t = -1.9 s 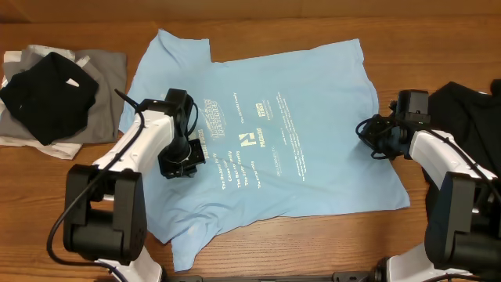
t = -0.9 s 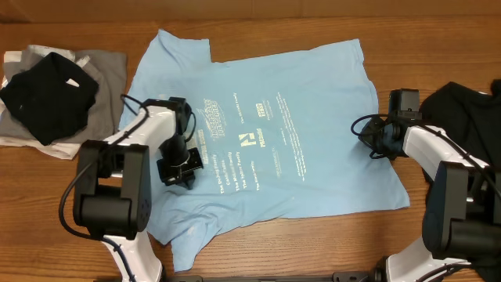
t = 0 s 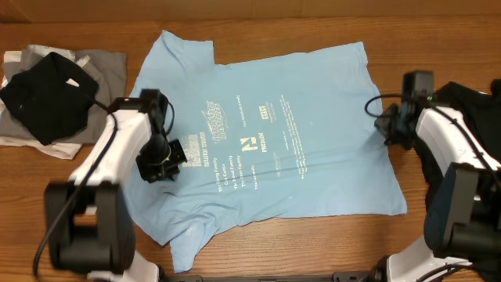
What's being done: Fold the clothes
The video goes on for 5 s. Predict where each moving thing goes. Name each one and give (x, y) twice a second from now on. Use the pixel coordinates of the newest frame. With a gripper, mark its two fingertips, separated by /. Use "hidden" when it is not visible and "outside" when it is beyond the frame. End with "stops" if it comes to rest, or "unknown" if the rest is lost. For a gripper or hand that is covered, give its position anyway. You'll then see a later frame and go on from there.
robot's left gripper: (173, 178)/(175, 177) (153, 181)/(191, 165) (178, 215)/(214, 213) (192, 236)/(219, 239) (195, 247)/(223, 249) (188, 249)/(215, 251) (187, 247)/(212, 249) (200, 249)/(201, 249) stops
robot's right gripper: (389, 130)/(390, 131) (383, 111)/(408, 132) (384, 122)/(412, 142) (385, 120)/(412, 140) (385, 116)/(413, 137) (385, 117)/(415, 139) (390, 140)/(420, 166) (387, 157)/(411, 179) (375, 185)/(393, 204) (378, 193)/(390, 213) (382, 196)/(394, 217)

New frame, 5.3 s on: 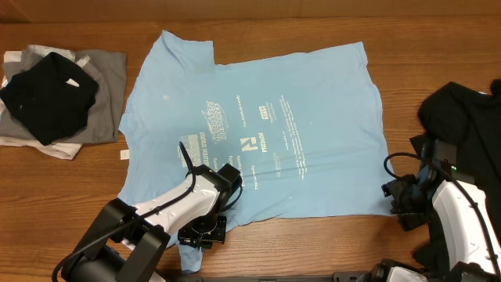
light blue t-shirt: (253, 144) (253, 144) (252, 141) (251, 138) (250, 136) (248, 128) (246, 121) (246, 118) stops
robot's left gripper: (200, 249)/(200, 249) (200, 249)/(201, 249) (200, 249)/(200, 249) (199, 244)/(199, 244) (205, 208)/(206, 208) (191, 184)/(191, 184) (186, 148)/(186, 148) (173, 141)/(173, 141) (179, 141)/(179, 141) (158, 140)/(177, 137) (144, 135)/(182, 131)
robot's right gripper: (387, 197)/(400, 220) (378, 202)/(389, 221) (381, 207)/(383, 212) (386, 204)/(386, 204) (396, 168)/(396, 168) (383, 136)/(383, 136) (368, 124)/(368, 124) (370, 111)/(370, 111) (376, 99)/(376, 99) (373, 87)/(381, 108) (364, 80)/(382, 106)

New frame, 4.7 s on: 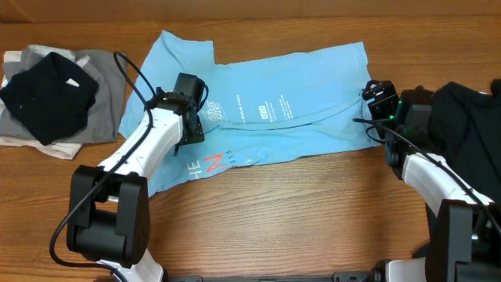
light blue t-shirt: (246, 117) (246, 117) (246, 117) (246, 117) (246, 117) (246, 118) (252, 121) (265, 128) stops
robot's left gripper: (149, 141)/(185, 135) (151, 143)/(190, 138) (186, 165)/(186, 165) (184, 167)/(184, 167) (189, 173)/(189, 173) (178, 182)/(178, 181) (170, 189)/(170, 189) (163, 187)/(163, 187) (160, 164)/(168, 160) (161, 167)/(190, 156) (171, 166)/(194, 157)
robot's right gripper: (368, 83)/(381, 110) (362, 104)/(380, 125) (366, 126)/(366, 127) (358, 133)/(358, 133) (360, 132)/(360, 132) (365, 138)/(365, 138) (375, 149)/(375, 149) (391, 171)/(391, 171) (400, 131)/(417, 155) (383, 115)/(406, 143) (382, 114)/(405, 142)

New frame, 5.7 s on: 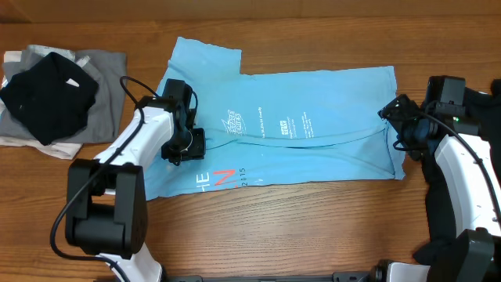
robot's left gripper: (188, 159)/(200, 157) (190, 159)/(190, 159) (181, 120)/(181, 120) (158, 113)/(195, 111) (181, 134)/(204, 128) (180, 136)/(199, 129) (190, 133)/(206, 126) (199, 124)/(201, 123) (200, 104)/(202, 103) (188, 110)/(216, 95) (189, 136)/(192, 135)
robot's right gripper: (383, 113)/(405, 140) (383, 113)/(405, 141) (382, 113)/(405, 141) (382, 115)/(405, 142) (382, 113)/(405, 140) (382, 114)/(406, 141) (381, 115)/(405, 142) (381, 115)/(406, 142) (381, 117)/(405, 144) (381, 118)/(405, 145) (378, 139)/(379, 139)

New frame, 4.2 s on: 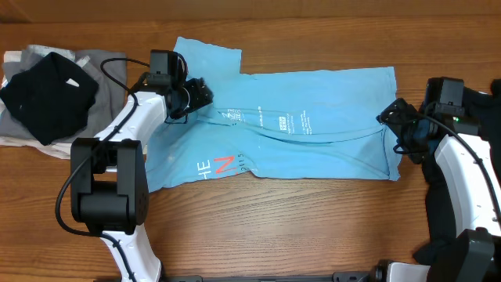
light blue t-shirt: (266, 125) (266, 125) (266, 125) (266, 125) (265, 126) (268, 130) (273, 133) (282, 137) (282, 137) (278, 139) (276, 140)
robot's left gripper: (190, 105)/(213, 93) (186, 119)/(216, 103) (190, 148)/(190, 148) (191, 173)/(192, 173) (186, 178)/(186, 178) (179, 192)/(180, 192) (169, 193)/(169, 193) (177, 162)/(178, 161) (191, 173)/(191, 173) (186, 188)/(186, 188) (174, 205)/(174, 205)
robot's right gripper: (381, 118)/(405, 145) (384, 125)/(400, 142) (366, 149)/(366, 149) (366, 161)/(366, 161) (365, 164)/(365, 164) (381, 169)/(381, 169) (396, 179)/(396, 179) (406, 169)/(406, 169) stops

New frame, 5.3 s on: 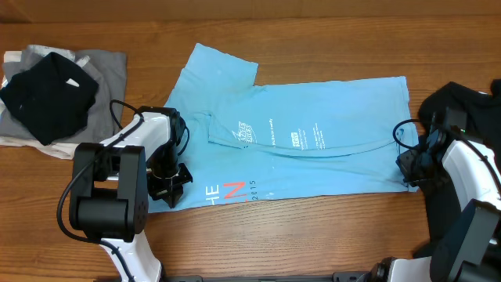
robot's left gripper: (172, 207)/(172, 207) (167, 204)/(167, 204) (176, 178)/(176, 178) (185, 183)/(185, 183) (187, 188)/(188, 188) (183, 185)/(183, 185) (185, 187)/(185, 187) (169, 205)/(169, 205) (160, 204)/(161, 204) (140, 116)/(177, 100) (150, 46)/(186, 38)
robot's right gripper: (407, 178)/(407, 178) (412, 185)/(412, 185) (398, 155)/(398, 155) (388, 164)/(388, 164) (388, 168)/(388, 169) (388, 169)/(388, 169) (388, 168)/(388, 168) (389, 171)/(389, 171) (405, 189)/(405, 189) (408, 96)/(434, 125) (406, 53)/(433, 75)

